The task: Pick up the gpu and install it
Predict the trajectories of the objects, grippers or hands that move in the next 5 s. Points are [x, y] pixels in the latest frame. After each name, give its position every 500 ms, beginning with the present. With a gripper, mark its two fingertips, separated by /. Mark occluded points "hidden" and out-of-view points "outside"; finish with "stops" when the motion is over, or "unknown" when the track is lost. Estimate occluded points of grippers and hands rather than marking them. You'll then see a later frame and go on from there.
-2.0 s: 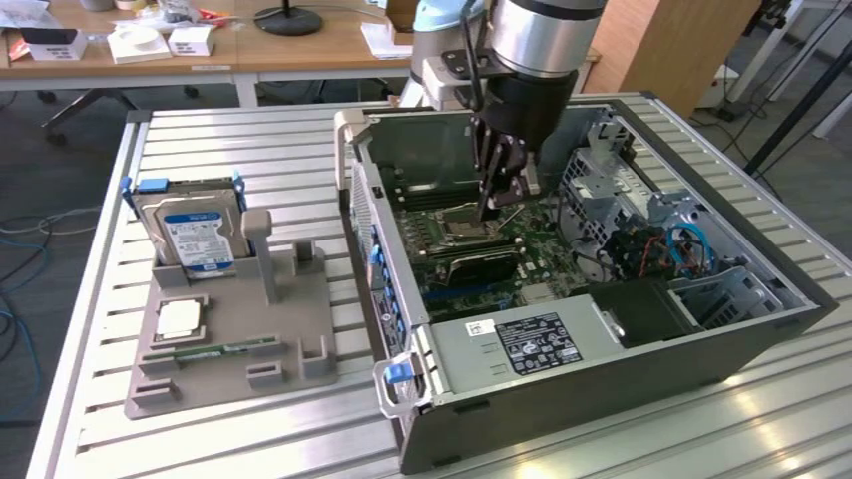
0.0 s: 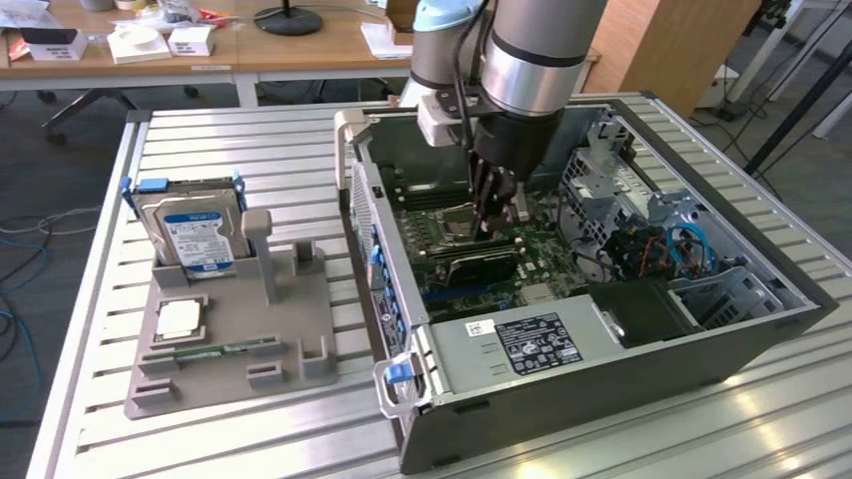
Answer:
gripper: [480, 239]/[480, 239] [480, 242]/[480, 242] [479, 245]/[479, 245] [478, 247]/[478, 248] [477, 251]/[477, 251] [477, 251]/[477, 251] [475, 249]/[475, 249] [475, 249]/[475, 249] [474, 252]/[474, 253] stops

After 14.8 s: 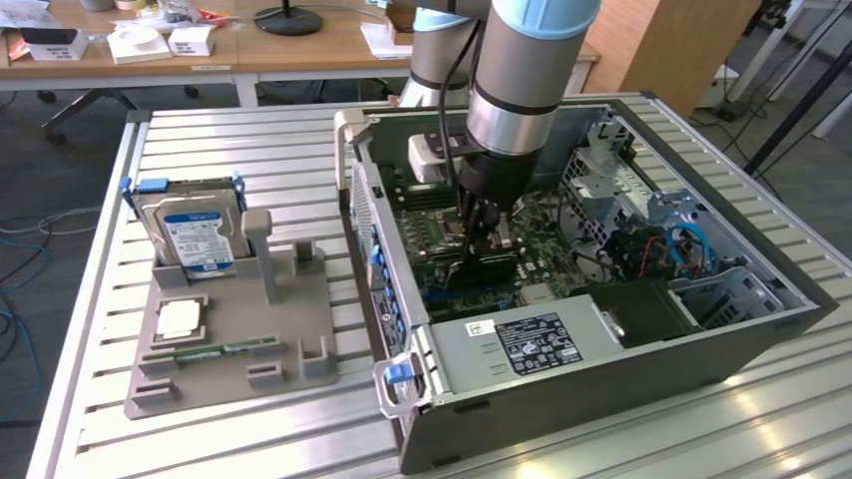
gripper: [469, 260]/[470, 260] [469, 260]/[470, 260] [470, 258]/[470, 258] [471, 254]/[471, 254] [472, 250]/[472, 250] [473, 246]/[473, 246] [475, 240]/[475, 240] [476, 235]/[476, 235] [477, 231]/[477, 231] [479, 225]/[479, 225] [480, 219]/[480, 219]

